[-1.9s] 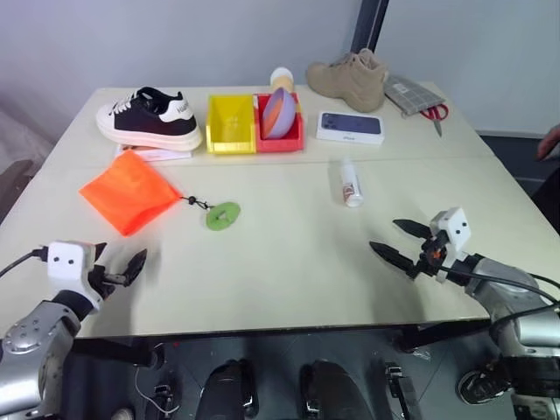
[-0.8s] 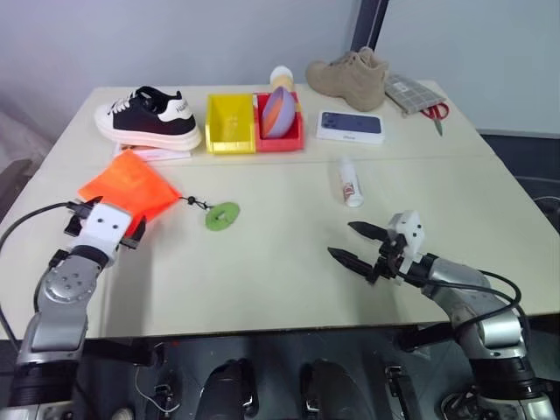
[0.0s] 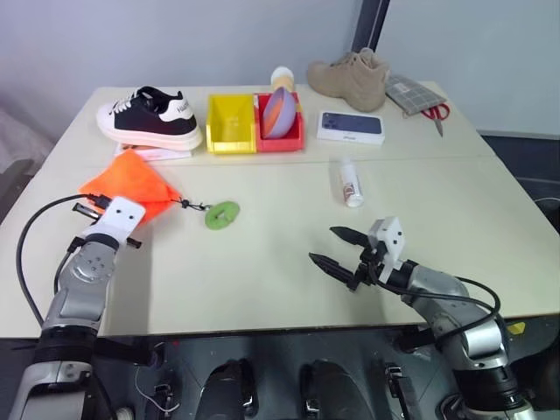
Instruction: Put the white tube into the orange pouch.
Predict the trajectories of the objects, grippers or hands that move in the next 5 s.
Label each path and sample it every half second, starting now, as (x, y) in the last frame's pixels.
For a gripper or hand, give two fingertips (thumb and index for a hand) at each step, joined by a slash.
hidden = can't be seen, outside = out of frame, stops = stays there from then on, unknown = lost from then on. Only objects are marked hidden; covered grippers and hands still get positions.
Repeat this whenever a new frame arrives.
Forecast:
orange drawstring pouch: (130, 191) (140, 195) (189, 220) (176, 220) (174, 220) (170, 221) (168, 223) (176, 229) (186, 236) (198, 245) (196, 249)
white tube: (350, 183) (350, 183) (355, 183) (354, 182) (354, 183) (350, 181) (296, 209) (266, 226) (246, 238) (223, 251) (219, 253)
green ring tag: (222, 215) (222, 215) (240, 215) (240, 216) (238, 216) (235, 217) (232, 218) (235, 218) (240, 219) (245, 221) (249, 225)
left gripper: (128, 202)/(136, 206) (146, 204)/(152, 207) (231, 213)/(237, 217) (190, 219)/(198, 220) (187, 222)/(195, 224) (193, 224)/(201, 225) (197, 223)/(204, 224) (210, 229)/(218, 232) (226, 238)/(235, 241) (242, 249)/(252, 254) (234, 257)/(243, 260)
right gripper: (309, 254)/(329, 228) (294, 242)/(316, 216) (307, 221)/(333, 199) (332, 199)/(359, 192) (345, 196)/(362, 189) (348, 194)/(362, 189) (306, 224)/(320, 212) (278, 239)/(288, 225) (256, 248)/(262, 233) (233, 258)/(235, 242) (236, 265)/(246, 229)

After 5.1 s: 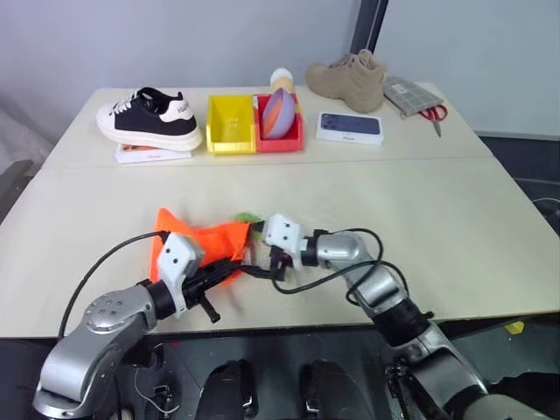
green ring tag: (249, 226) (247, 226) (245, 226) (248, 226) (293, 188) (303, 182) (301, 176) (297, 170) (304, 169) (316, 165) (306, 172)
left gripper: (232, 258)/(242, 262) (219, 260)/(231, 269) (213, 257)/(227, 272) (213, 254)/(230, 270) (211, 231)/(229, 245) (214, 205)/(237, 222) (237, 195)/(262, 222) (244, 196)/(270, 227) (249, 194)/(277, 223) (248, 198)/(275, 223) (245, 202)/(270, 215)
right gripper: (237, 267)/(248, 227) (243, 254)/(256, 222) (243, 238)/(261, 217) (254, 227)/(259, 222) (301, 190)/(306, 186) (312, 184)/(318, 180) (310, 178)/(316, 174) (305, 171)/(312, 168) (314, 170)/(321, 168) (325, 166)/(332, 164) (316, 174)/(324, 171)
human hand: outside outside outside outside (551, 190)/(556, 194) (530, 182)/(536, 182) outside outside (543, 190)/(549, 192) (550, 199)/(556, 203) outside

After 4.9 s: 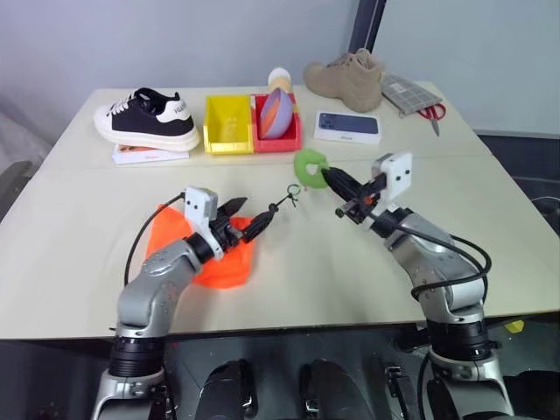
orange drawstring pouch: (199, 249) (201, 250) (200, 249) (198, 249) (198, 248) (199, 246) (200, 246) (196, 249) (190, 251) (186, 250) (185, 250)
green ring tag: (312, 168) (283, 189) (300, 173) (300, 166) (299, 166) (298, 166) (296, 167) (308, 164) (306, 169) (305, 173) (300, 205)
left gripper: (248, 198)/(274, 211) (235, 219)/(252, 229) (245, 208)/(269, 230) (252, 186)/(281, 214) (259, 184)/(288, 212) (268, 191)/(281, 199) (267, 194)/(275, 197) (261, 217)/(268, 224) (252, 229)/(258, 237) (240, 241)/(245, 249) (235, 238)/(254, 267)
right gripper: (321, 170)/(329, 167) (295, 191)/(302, 186) (312, 176)/(319, 171) (312, 170)/(320, 166) (311, 169)/(320, 166) (309, 170)/(318, 167) (307, 170)/(316, 168) (319, 164)/(327, 161) (317, 166)/(324, 163) (315, 171)/(321, 169) (300, 188)/(320, 175)
human hand: outside (546, 196)/(550, 202) (549, 197)/(554, 201) outside (542, 194)/(547, 198) (540, 191)/(545, 193) outside outside (546, 196)/(551, 200) (542, 183)/(537, 184) outside

